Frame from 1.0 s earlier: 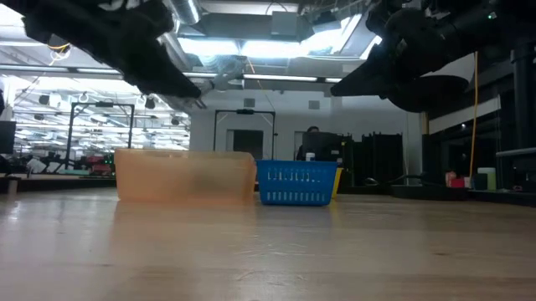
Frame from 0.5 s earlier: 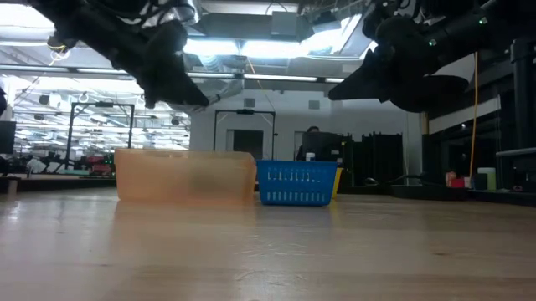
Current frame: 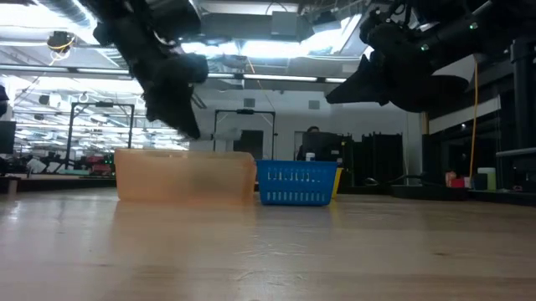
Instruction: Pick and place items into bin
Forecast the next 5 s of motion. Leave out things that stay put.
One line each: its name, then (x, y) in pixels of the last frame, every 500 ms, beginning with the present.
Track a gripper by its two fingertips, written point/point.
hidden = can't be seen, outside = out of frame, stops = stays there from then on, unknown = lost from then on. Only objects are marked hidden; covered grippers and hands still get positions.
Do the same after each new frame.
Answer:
robot's left gripper: (196, 138)/(197, 136) (189, 167)/(190, 166) (189, 168)/(191, 165) (206, 109)/(206, 107) (192, 81)/(192, 81) (177, 66)/(177, 66) (154, 69)/(154, 69) (147, 78)/(147, 78) stops
robot's right gripper: (328, 99)/(328, 99) (328, 100)/(328, 100) (328, 100)/(328, 100) (330, 104)/(330, 104) (330, 102)/(330, 102) (329, 100)/(329, 100) (327, 96)/(327, 96) (327, 91)/(327, 91) (365, 68)/(365, 68) (401, 66)/(401, 66) (412, 71)/(412, 71)

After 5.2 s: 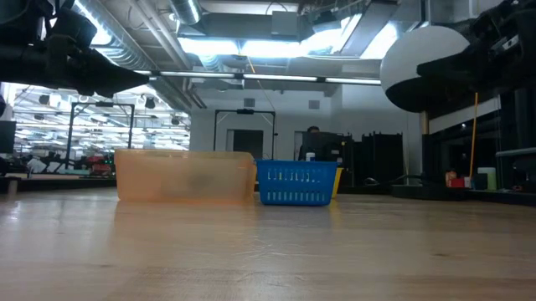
robot's left gripper: (148, 81)/(148, 81) (148, 83)/(148, 83) (151, 94)/(151, 94) stops

